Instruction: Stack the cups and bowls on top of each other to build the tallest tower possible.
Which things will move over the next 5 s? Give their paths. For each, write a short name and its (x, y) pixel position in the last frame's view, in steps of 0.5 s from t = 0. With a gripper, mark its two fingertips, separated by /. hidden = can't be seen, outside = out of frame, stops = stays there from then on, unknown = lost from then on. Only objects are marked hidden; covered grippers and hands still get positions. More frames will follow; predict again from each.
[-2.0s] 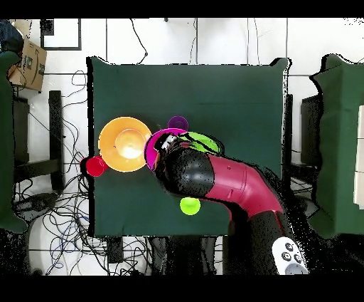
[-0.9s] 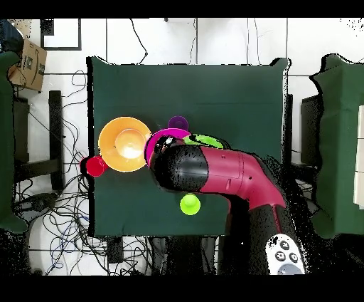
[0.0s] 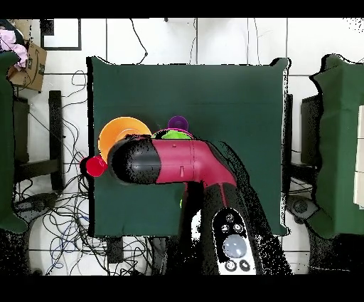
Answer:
green bowl: (172, 156) (176, 157) (180, 158) (182, 160) (181, 160) (182, 153) stops
magenta bowl: (172, 154) (173, 154) (176, 154) (183, 154) stops
gripper: (150, 143)/(150, 143) (154, 145)/(154, 145) (160, 147)/(160, 147) (161, 149)/(161, 149) (162, 148)/(162, 148) (157, 146)/(168, 151) (154, 145)/(166, 150) (152, 142)/(164, 147) (154, 134)/(167, 140) (146, 128)/(159, 133) (134, 126)/(146, 130)

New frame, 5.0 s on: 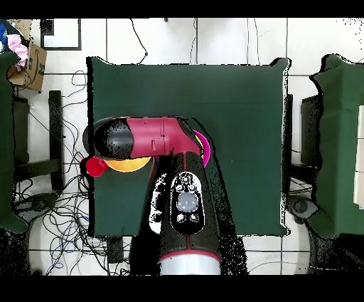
gripper: (134, 127)/(146, 130) (132, 124)/(144, 128) (130, 122)/(141, 126) (130, 121)/(141, 124) (131, 116)/(142, 120) (132, 112)/(143, 117) (131, 111)/(142, 116) (118, 106)/(130, 110) (106, 97)/(118, 102) (106, 98)/(119, 103) (113, 106)/(124, 110)

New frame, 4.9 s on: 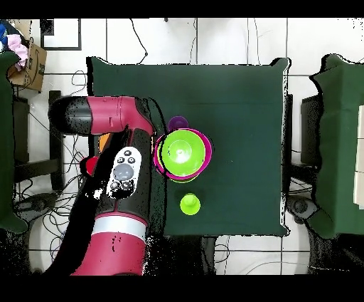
gripper: (112, 105)/(123, 109) (116, 110)/(127, 114) (110, 112)/(121, 116) (97, 110)/(109, 114) (79, 109)/(92, 114) (76, 111)/(89, 117) (85, 118)/(97, 124) (94, 118)/(105, 124) (97, 119)/(109, 124) (100, 119)/(111, 125) (101, 121)/(113, 126)

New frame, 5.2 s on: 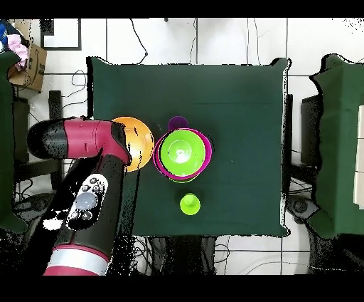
gripper: (100, 122)/(111, 127) (91, 123)/(103, 128) (88, 130)/(100, 135) (91, 136)/(102, 141) (91, 140)/(102, 145) (90, 145)/(100, 151) (97, 149)/(106, 154) (99, 145)/(108, 150) (97, 145)/(106, 150) (87, 145)/(97, 151) (78, 146)/(88, 151)

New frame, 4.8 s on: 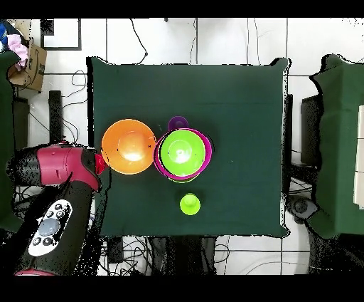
gripper: (82, 145)/(92, 151) (74, 147)/(85, 153) (72, 147)/(82, 153) (75, 149)/(85, 156) (80, 151)/(89, 157) (86, 151)/(95, 158) (93, 153)/(101, 160) (96, 155)/(105, 161) (93, 158)/(101, 164) (94, 158)/(102, 164) (97, 159)/(97, 159)

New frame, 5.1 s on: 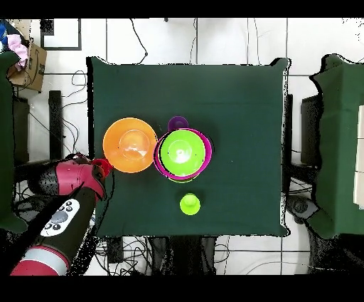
red cup: (101, 168) (100, 168) (98, 168) (92, 167) hidden hidden hidden hidden hidden hidden hidden
gripper: (97, 159)/(97, 159) (97, 159)/(97, 159) (93, 159)/(93, 159) (84, 156)/(84, 156) (97, 146)/(97, 146) (149, 134)/(149, 134) (159, 135)/(159, 135) (149, 133)/(149, 133) (150, 132)/(150, 132) (160, 133)/(160, 133) (165, 139)/(165, 139)

